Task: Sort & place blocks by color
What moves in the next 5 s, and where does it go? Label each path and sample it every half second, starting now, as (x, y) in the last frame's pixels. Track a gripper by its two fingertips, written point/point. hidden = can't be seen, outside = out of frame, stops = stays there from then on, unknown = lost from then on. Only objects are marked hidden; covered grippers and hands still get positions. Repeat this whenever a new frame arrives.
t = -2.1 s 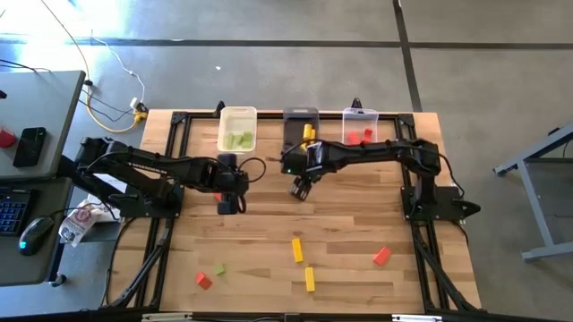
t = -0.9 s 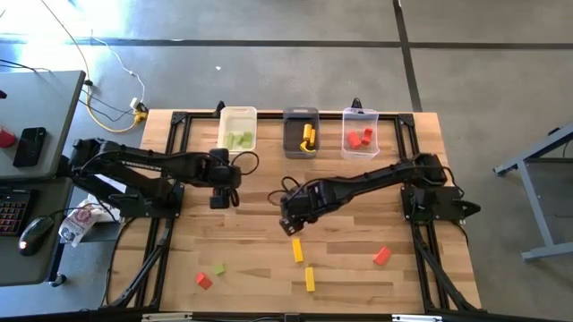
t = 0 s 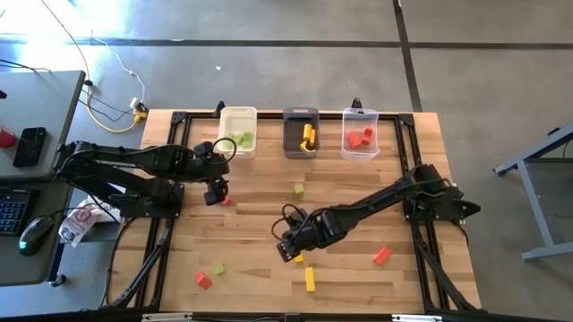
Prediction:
long yellow block: (297, 250) (297, 250) (297, 250) hidden hidden hidden hidden hidden hidden hidden (296, 141)
robot's left gripper: (225, 167)/(228, 180) (225, 167)/(228, 180) (225, 167)/(228, 180) (225, 167)/(228, 180) (224, 171)/(226, 184) (220, 185)/(221, 198) (216, 195)/(217, 208) (213, 205)/(213, 218) (211, 213)/(210, 226) (215, 228)/(211, 242) (216, 243)/(209, 256)
robot's right gripper: (289, 246)/(300, 240) (290, 250)/(301, 244) (292, 250)/(303, 244) (299, 246)/(304, 243) (294, 236)/(298, 233) (288, 201)/(291, 198) (285, 157)/(288, 154) (297, 135)/(301, 132) (297, 127)/(301, 124) stops

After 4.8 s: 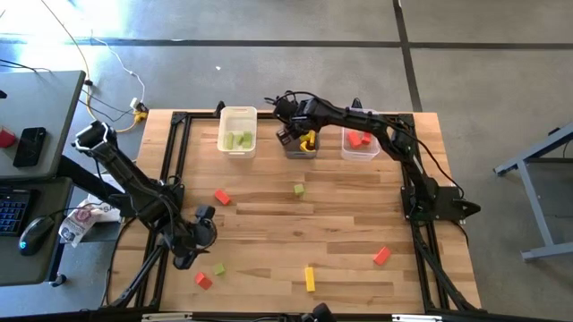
small green block: (219, 269) (219, 269) (219, 269) (219, 269) (219, 269) hidden hidden hidden (244, 192) (241, 170) (237, 142)
robot's left gripper: (216, 238)/(210, 251) (216, 252)/(207, 263) (219, 258)/(209, 268) (221, 263)/(210, 272) (225, 262)/(214, 271) (223, 264)/(218, 268) (226, 256)/(221, 261) (236, 235)/(232, 240) (243, 197)/(241, 202) (241, 153)/(242, 158) (234, 136)/(236, 141)
robot's right gripper: (296, 130)/(300, 128) (294, 131)/(302, 126) (285, 132)/(293, 128) (272, 129)/(280, 123) (271, 136)/(279, 130) (271, 138)/(279, 132) (279, 143)/(286, 136) (289, 144)/(296, 137) (300, 149)/(306, 140) (298, 159)/(303, 149) (315, 168)/(318, 159)

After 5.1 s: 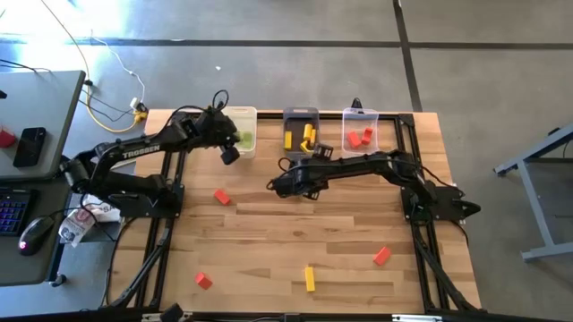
robot's left gripper: (233, 135)/(236, 139) (231, 137)/(234, 141) (231, 137)/(234, 142) (231, 137)/(234, 142) (230, 137)/(234, 142) (231, 132)/(237, 140) (241, 145)/(245, 154) (248, 161)/(250, 171) stops
robot's right gripper: (319, 170)/(322, 161) (337, 168)/(340, 159) (345, 178)/(350, 170) (347, 193)/(353, 186) (344, 197)/(352, 190) (342, 203)/(349, 196) (350, 225)/(357, 218) (366, 250)/(370, 241) (384, 262)/(382, 251) stops

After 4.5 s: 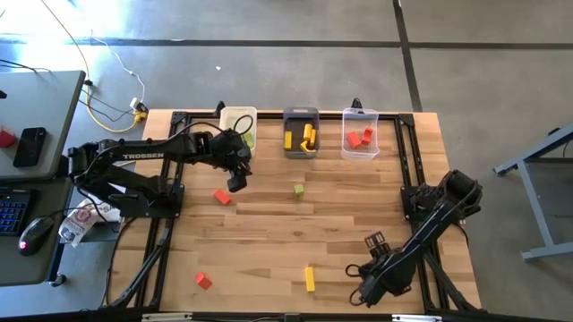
robot's left gripper: (249, 163)/(251, 173) (249, 163)/(252, 173) (249, 163)/(252, 173) (249, 163)/(252, 173) (249, 163)/(251, 173) (250, 163)/(251, 173) (254, 160)/(256, 171) (263, 154)/(264, 165) (273, 150)/(274, 162) (279, 169)/(279, 180) (290, 181)/(290, 192)
robot's right gripper: (387, 265)/(382, 255) (388, 261)/(382, 251) (386, 261)/(380, 251) (383, 260)/(382, 255) (373, 253)/(375, 248) (347, 218)/(351, 214) (343, 176)/(348, 174) (357, 140)/(362, 139) (364, 136)/(369, 135) stops

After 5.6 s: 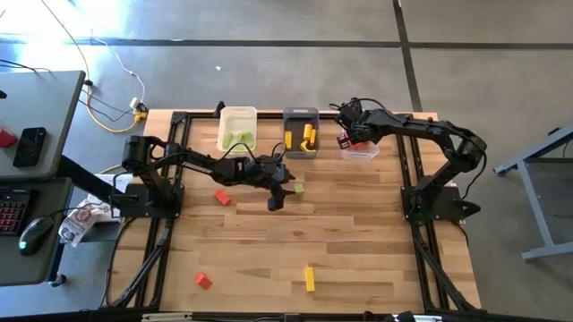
green cube: (299, 190) (299, 190) (299, 190) (299, 190) (299, 190) (299, 190) (297, 185) (294, 177) hidden hidden (248, 139)
robot's left gripper: (295, 180)/(295, 192) (296, 178)/(297, 193) (296, 176)/(298, 191) (297, 179)/(299, 193) (298, 182)/(300, 196) (300, 185)/(302, 196) (300, 187)/(301, 192) (288, 168)/(289, 173) (262, 139)/(264, 144) (238, 126)/(241, 130) (236, 136)/(239, 139)
robot's right gripper: (356, 135)/(362, 132) (355, 136)/(364, 133) (352, 133)/(361, 130) (349, 135)/(358, 132) (349, 135)/(358, 132) (348, 137)/(356, 134) (341, 147)/(350, 143) (337, 161)/(345, 157) (334, 172)/(342, 168) (333, 179)/(341, 174) (333, 180)/(341, 175)

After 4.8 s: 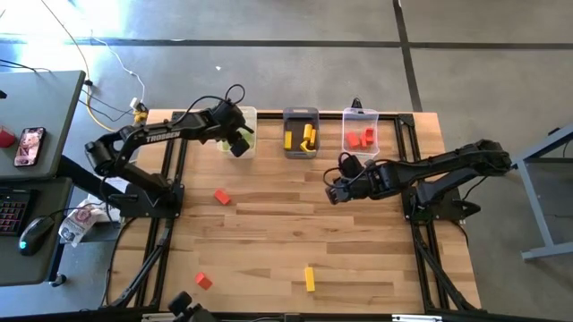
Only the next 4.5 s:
robot's left gripper: (236, 131)/(239, 135) (235, 137)/(239, 142) (229, 139)/(235, 147) (230, 132)/(237, 142) (227, 137)/(232, 149) (218, 152)/(218, 166) (227, 171)/(220, 184) (230, 183)/(222, 195) (224, 189)/(216, 200) (224, 189)/(216, 199)

